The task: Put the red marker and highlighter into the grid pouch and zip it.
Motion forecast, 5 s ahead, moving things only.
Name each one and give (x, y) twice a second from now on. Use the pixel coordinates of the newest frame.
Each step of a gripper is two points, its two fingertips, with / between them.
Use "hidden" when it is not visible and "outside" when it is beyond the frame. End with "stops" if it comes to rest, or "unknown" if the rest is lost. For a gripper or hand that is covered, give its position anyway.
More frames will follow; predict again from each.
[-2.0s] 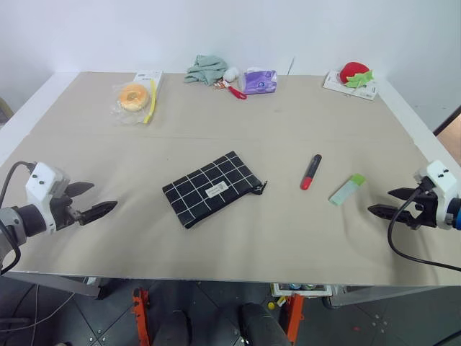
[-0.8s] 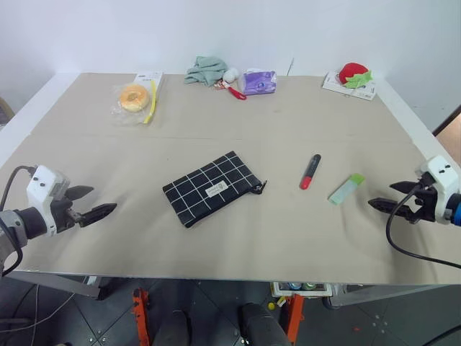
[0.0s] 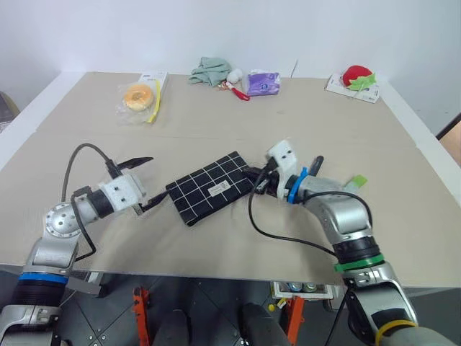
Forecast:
black grid pouch: (214, 188) (215, 189) (215, 189) (215, 187) (214, 183) (214, 181) (214, 180) (216, 181) (220, 185) (223, 180) (226, 179)
red and black marker: (313, 173) (310, 174) (310, 174) (311, 175) (313, 175) (315, 176) (317, 177) stops
green highlighter: (349, 190) (346, 192) (346, 192) (346, 192) (348, 193) (351, 194) (353, 195) (355, 196) stops
left gripper: (153, 158)/(169, 191) (182, 223)/(184, 193) (201, 210)/(204, 190) (208, 200)/(210, 193) (209, 197)/(211, 193) (210, 195)/(211, 192) (210, 194)/(212, 190) (212, 193)/(213, 189) (215, 191)/(215, 187) (219, 193)/(220, 190) (220, 194)/(221, 190)
right gripper: (242, 169)/(240, 174) (243, 179)/(240, 186) (243, 180)/(240, 187) (245, 180)/(242, 187) (248, 181)/(245, 190) (253, 183)/(246, 195) (251, 181)/(249, 190) (242, 185)/(240, 188) (217, 194)/(216, 198) (226, 195)/(225, 200) (225, 193)/(223, 198)

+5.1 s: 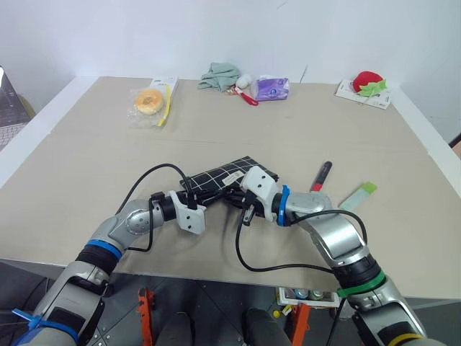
black grid pouch: (226, 180) (228, 179) (235, 179) (239, 177) (239, 177) (242, 177) (246, 180) (246, 181) (249, 180) stops
red and black marker: (321, 178) (321, 178) (320, 177) (321, 160) (317, 147) (305, 181) (266, 181) (261, 183) (262, 177) stops
left gripper: (220, 194)/(221, 190) (223, 193)/(223, 189) (226, 191)/(226, 187) (229, 186)/(228, 183) (230, 185)/(229, 182) (231, 185)/(230, 182) (236, 188)/(235, 185) stops
right gripper: (223, 193)/(222, 197) (281, 165)/(267, 176) (323, 169)/(308, 172) (324, 160)/(316, 165) (326, 148)/(319, 157) (312, 177)/(309, 187) (272, 174)/(270, 188) (264, 175)/(263, 195) (334, 153)/(306, 156) (359, 178)/(335, 177) (354, 187)/(331, 186)

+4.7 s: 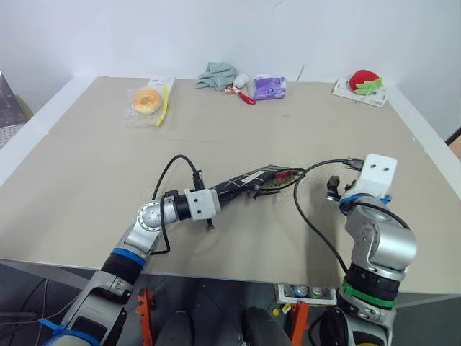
green highlighter: (354, 195) hidden hidden (345, 146) (317, 168) (296, 183) (273, 185) hidden hidden hidden hidden
right gripper: (357, 183)/(333, 182) (353, 189)/(330, 189) (344, 195)/(332, 195) (351, 164)/(339, 165) (331, 167)/(326, 181) (310, 176)/(308, 192) (283, 177)/(281, 193) (280, 154)/(279, 189) (274, 169)/(273, 203) (293, 171)/(292, 193) (320, 167)/(319, 176)

